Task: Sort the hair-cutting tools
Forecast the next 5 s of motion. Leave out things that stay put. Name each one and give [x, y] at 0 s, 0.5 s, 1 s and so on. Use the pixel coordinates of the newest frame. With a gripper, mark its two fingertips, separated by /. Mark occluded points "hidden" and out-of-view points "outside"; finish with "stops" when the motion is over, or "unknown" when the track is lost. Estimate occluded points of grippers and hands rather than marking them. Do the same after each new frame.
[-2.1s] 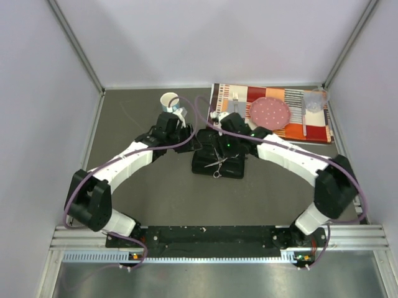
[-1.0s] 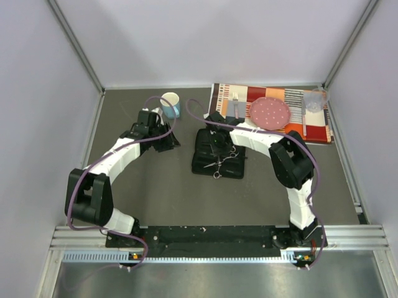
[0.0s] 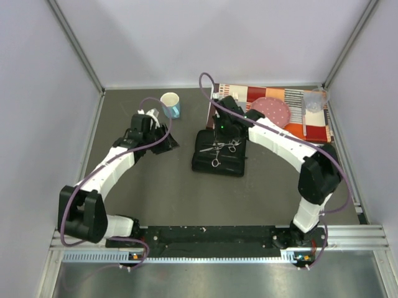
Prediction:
silver hair scissors: [218, 150] [210, 137] [203, 130] [198, 125] [195, 124] [193, 125] [191, 127] [190, 133] [194, 143] [192, 139] [190, 137]
robot's left gripper: [172, 148]/[178, 145] [190, 141]/[198, 143] [202, 131]/[209, 140] [203, 123]/[211, 133] [197, 120]/[208, 135] [194, 122]/[203, 138] [199, 118]/[202, 130] [199, 120]/[199, 120] [198, 121]/[198, 121] [192, 113]/[192, 113] [187, 110]/[187, 110]
robot's right gripper: [217, 140]/[217, 140] [211, 123]/[211, 123] [197, 118]/[197, 118] [193, 110]/[193, 110] [191, 113]/[191, 113] [190, 115]/[190, 115] [186, 117]/[186, 117] [188, 111]/[194, 112] [204, 116]/[215, 114] [188, 146]/[201, 136] [186, 142]/[200, 131]

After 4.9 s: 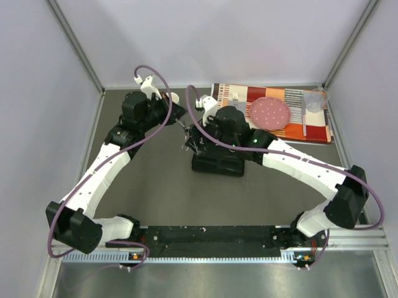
silver hair scissors: [190, 137] [191, 137] [193, 137] [195, 138] [207, 115] [215, 97] [207, 99] [191, 106] [185, 117] [185, 124] [187, 130]
robot's left gripper: [187, 110]/[187, 110] [189, 112]/[189, 112] [190, 113]/[190, 113] [176, 107]/[190, 103] [179, 114]/[192, 116] [208, 114]/[217, 124] [216, 111]/[216, 111] [191, 113]/[191, 113] [184, 129]/[184, 129] [185, 135]/[185, 135] [188, 139]/[188, 139]
robot's right gripper: [186, 142]/[199, 131] [184, 133]/[200, 122] [182, 133]/[188, 128] [185, 132]/[186, 132] [210, 108]/[211, 108] [211, 88]/[212, 89] [211, 88]/[212, 88] [234, 90]/[252, 97] [236, 154]/[248, 156] [240, 166]/[245, 167] [245, 170]/[245, 170]

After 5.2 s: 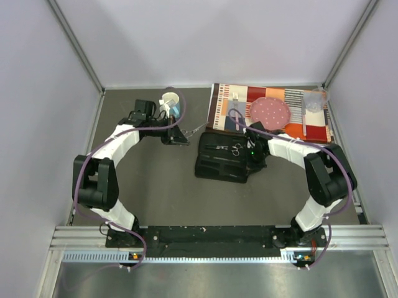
silver hair scissors: [190, 133] [196, 142] [201, 151] [202, 155] [205, 153] [209, 158] [209, 163] [208, 163] [208, 166] [206, 170] [204, 173]
open black tool case: [223, 157] [227, 162] [231, 166] [231, 166] [231, 166] [235, 171] [237, 173] [237, 173] [234, 177] [229, 184] [226, 189]
silver thinning shears: [230, 149] [233, 153] [234, 156] [234, 156] [234, 156] [235, 160] [236, 161] [236, 161] [233, 166] [229, 173] [226, 178]
robot's left gripper: [189, 143]/[189, 143] [193, 152]/[193, 152] [196, 158]/[196, 158] [196, 162]/[196, 162] [200, 160]/[200, 160] [201, 167]/[201, 167] [199, 174]/[200, 173] [198, 164]/[204, 162] [197, 168]/[204, 168] [195, 170]/[204, 169] [185, 173]/[196, 172]
robot's right gripper: [248, 174]/[248, 174] [255, 163]/[270, 164] [249, 147]/[258, 149] [245, 148]/[254, 150] [245, 148]/[253, 150] [245, 148]/[249, 149] [244, 148]/[248, 149] [243, 148]/[248, 149] [244, 150]/[248, 152] [236, 161]/[242, 165] [240, 158]/[252, 164]

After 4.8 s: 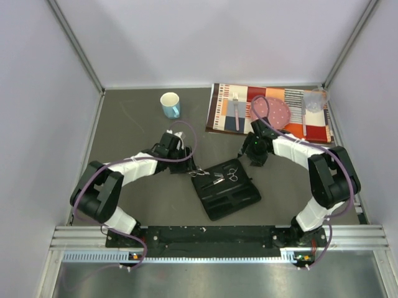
silver hair scissors: [204, 173] [204, 173] [203, 168] [202, 166] [201, 166] [201, 166] [198, 168] [193, 172] [190, 175] [188, 176] [186, 177]
open black tool case: [226, 189] [226, 189] [218, 183] [216, 181] [216, 181] [217, 181] [216, 181] [214, 183] stops
silver thinning shears: [226, 178] [226, 178] [221, 174] [220, 172] [220, 171] [220, 170] [218, 171] [215, 172] stops
robot's left gripper: [186, 171]/[197, 170] [189, 174]/[199, 173] [188, 168]/[198, 168] [184, 165]/[195, 164] [183, 167]/[190, 166] [185, 166]/[190, 165] [181, 172]/[185, 171] [176, 177]/[180, 176] [172, 182]/[176, 180] [171, 183]/[175, 181] [170, 184]/[174, 182]
robot's right gripper: [239, 157]/[250, 164] [240, 176]/[254, 184] [229, 184]/[240, 192] [235, 166]/[248, 171] [232, 164]/[244, 165] [231, 163]/[242, 164] [232, 163]/[235, 164] [227, 162]/[232, 164] [224, 162]/[235, 164] [222, 158]/[228, 157] [223, 159]/[223, 159]

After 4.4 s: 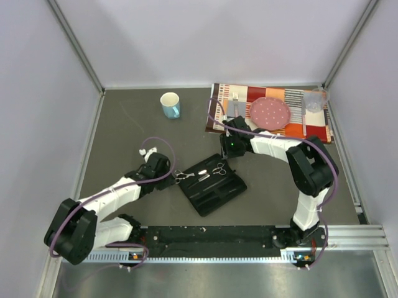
silver hair scissors: [188, 176] [186, 177] [184, 178] [185, 177] [189, 175] [192, 173] [197, 169] [200, 167] [201, 166] stops
open black tool case: [211, 184] [212, 185] [212, 185] [212, 186] [212, 186] [212, 185] [215, 182] [218, 180] stops
silver thinning shears: [213, 173] [213, 173] [213, 173] [213, 173] [213, 173] [214, 173] [216, 170] [219, 168] stops
robot's left gripper: [171, 183]/[175, 181] [170, 184]/[174, 182] [167, 187]/[171, 185] [172, 187]/[175, 185] [176, 187]/[178, 185] [180, 185]/[182, 183] [185, 180]/[187, 178] [187, 176]/[199, 171] [186, 175]/[195, 172] [191, 172]/[200, 170] [199, 172]/[206, 171]
robot's right gripper: [222, 158]/[229, 157] [223, 159]/[223, 159] [227, 160]/[227, 160] [227, 160]/[227, 160] [227, 160]/[227, 160] [227, 160]/[227, 160] [230, 159]/[230, 159] [233, 157]/[233, 157] stops

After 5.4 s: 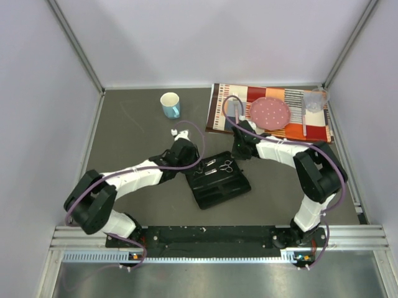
open black tool case: [218, 179] [218, 181] [218, 181] [218, 181] [218, 182] [218, 182] [218, 183] [213, 186] stops
silver thinning shears: [220, 168] [220, 169] [220, 169] [220, 169] [222, 171] [222, 172] [223, 173] [223, 179] stops
robot's left gripper: [195, 166]/[203, 165] [185, 169]/[193, 167] [184, 170]/[191, 167] [185, 169]/[190, 168] [187, 167]/[191, 165] [188, 167]/[190, 166] [188, 166]/[191, 165] [186, 164]/[193, 161] [181, 170]/[189, 168] [178, 201]/[183, 201] [178, 212]/[178, 212]
robot's right gripper: [234, 157]/[234, 157] [233, 153]/[235, 153] [204, 157]/[204, 157] [198, 167]/[198, 167] [199, 166]/[199, 166] [201, 161]/[201, 161] [201, 165]/[201, 165] [206, 163]/[206, 163] [223, 144]/[223, 144] [227, 154]/[227, 154] [227, 151]/[227, 151]

